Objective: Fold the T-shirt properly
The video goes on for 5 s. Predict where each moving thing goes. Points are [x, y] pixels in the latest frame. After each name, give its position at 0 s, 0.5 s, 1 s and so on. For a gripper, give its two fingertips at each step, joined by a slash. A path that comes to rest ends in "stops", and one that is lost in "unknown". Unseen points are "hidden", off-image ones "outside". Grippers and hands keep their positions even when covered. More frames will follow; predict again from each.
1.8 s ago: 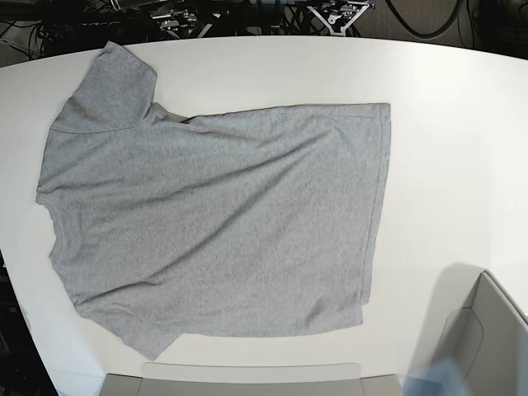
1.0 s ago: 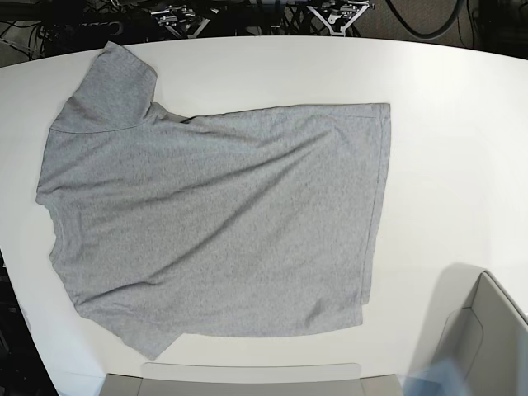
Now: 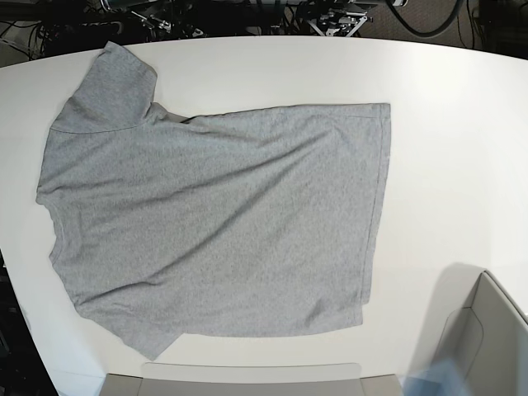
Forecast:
robot's left gripper: [321, 21]/[321, 21] [329, 21]/[328, 21] [348, 9]/[348, 9] outside [437, 5]/[436, 5] [482, 55]/[481, 55] [497, 140]/[497, 140] [441, 169]/[422, 166] [398, 148]/[375, 142] [394, 142]/[372, 136] [394, 137]/[373, 131]
robot's right gripper: [184, 29]/[184, 29] [187, 25]/[187, 25] [189, 3]/[189, 3] outside outside [141, 12]/[140, 12] [135, 83]/[134, 83] [131, 106]/[128, 107] [95, 101]/[83, 98] [76, 78]/[69, 72] [92, 87]/[87, 81]

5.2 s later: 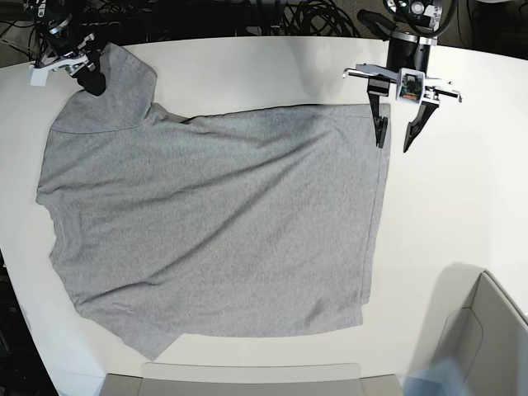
grey T-shirt: [208, 213] [208, 213] [208, 213] [211, 211] [227, 200] [237, 196] [240, 205] [242, 215] [240, 221] [240, 225] [241, 229]
robot's left gripper: [395, 139]/[373, 133] [411, 140]/[397, 145] [402, 109]/[392, 117] [379, 108]/[367, 114] [387, 104]/[385, 105] [428, 97]/[427, 98] [419, 135]/[418, 135] [409, 152]/[407, 153] [404, 177]/[403, 178] [404, 199]/[402, 200] [407, 207]/[406, 208]
robot's right gripper: [99, 89]/[94, 82] [116, 79]/[109, 74] [114, 79]/[107, 73] [115, 84]/[108, 79] [107, 87]/[106, 87] [91, 79]/[90, 78] [75, 117]/[74, 117] [102, 148]/[101, 148] [95, 182]/[94, 182] [106, 205]/[105, 205] [99, 230]/[98, 230]

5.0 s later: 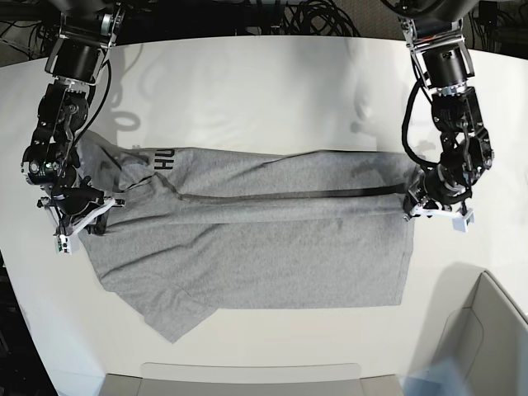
grey T-shirt: [241, 229] [241, 229] [241, 229] [241, 229] [241, 229] [241, 229] [241, 229] [241, 229] [241, 229] [240, 227] [253, 201]
robot's left gripper: [407, 207]/[406, 208] [412, 205]/[404, 213] [412, 180]/[402, 186] [412, 183]/[401, 189] [408, 169]/[398, 176] [423, 159]/[413, 166] [423, 161]/[412, 167] [424, 166]/[414, 173] [403, 167]/[394, 174] [405, 160]/[404, 161] [427, 122]/[426, 123]
robot's right gripper: [99, 230]/[98, 230] [100, 242]/[84, 240] [66, 167]/[54, 162] [72, 159]/[64, 152] [85, 163]/[76, 157] [84, 162]/[75, 157] [84, 162]/[75, 157] [84, 162]/[75, 157] [91, 163]/[81, 158] [79, 161]/[77, 161] [87, 134]/[85, 134]

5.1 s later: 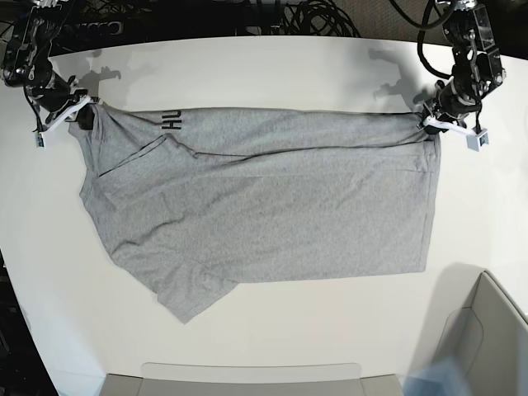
grey T-shirt: [255, 196] [268, 163] [268, 161] [267, 161] [269, 159] [270, 157] stops
robot's left gripper: [427, 116]/[425, 117] [451, 82]/[450, 83] [459, 84]/[448, 89] [482, 100]/[471, 105] [478, 133]/[467, 140] [455, 149]/[444, 155] [454, 156]/[443, 162] [454, 154]/[443, 160] [448, 154]/[437, 160] [447, 154]/[436, 160] [431, 197]/[419, 205]
robot's right gripper: [92, 126]/[90, 126] [88, 105]/[86, 105] [88, 107]/[80, 106] [92, 118]/[78, 119] [99, 211]/[84, 213] [158, 239]/[145, 240] [144, 190]/[130, 192] [139, 258]/[125, 258] [140, 248]/[128, 246] [169, 246]/[157, 246] [174, 246]/[162, 246]

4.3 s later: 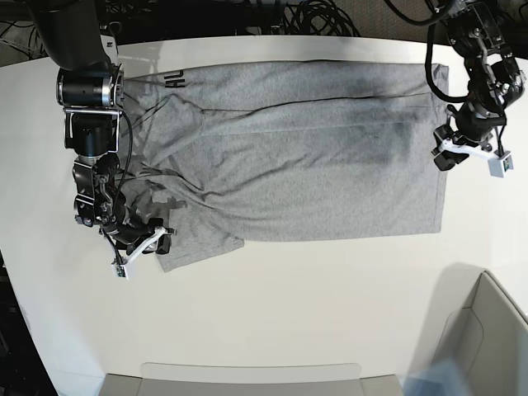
grey T-shirt: [272, 154] [272, 154] [272, 154] [272, 154] [272, 155] [272, 155] [271, 152] [269, 147] [267, 141] [265, 133] [261, 124]
robot's left gripper: [447, 154]/[436, 160] [433, 166]/[421, 172] [440, 215]/[427, 222] [447, 210]/[435, 218] [430, 215]/[417, 221] [425, 218]/[424, 219] [430, 225]/[429, 226] [435, 213]/[434, 213] [429, 197]/[427, 197] [441, 178]/[440, 179] [434, 151]/[433, 151]
robot's right gripper: [164, 248]/[151, 247] [171, 246]/[159, 245] [172, 246]/[159, 245] [172, 246]/[159, 245] [171, 246]/[159, 245] [164, 249]/[163, 249] [158, 272]/[156, 272] [160, 261]/[159, 261] [142, 243]/[141, 243] [132, 217]/[131, 217] [126, 187]/[124, 188]

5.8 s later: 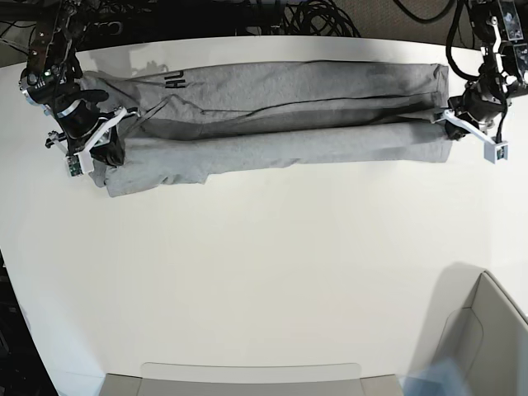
grey T-shirt: [261, 118] [261, 117] [261, 117] [262, 119] [265, 123] [275, 124] [281, 124] [260, 124] [246, 124] stops
robot's left gripper: [445, 130]/[444, 130] [441, 112]/[439, 112] [449, 110]/[434, 112] [435, 101]/[421, 102] [431, 103]/[421, 103] [458, 119]/[456, 120] [451, 141]/[449, 141] [378, 120]/[375, 119] [320, 114]/[317, 113] [305, 128]/[302, 126] [281, 133]/[271, 127]
robot's right gripper: [116, 165]/[114, 165] [119, 137]/[117, 137] [125, 130]/[112, 134] [122, 126]/[109, 129] [121, 128]/[109, 131] [122, 129]/[110, 132] [133, 131]/[120, 133] [133, 132]/[120, 135] [138, 130]/[126, 133] stops

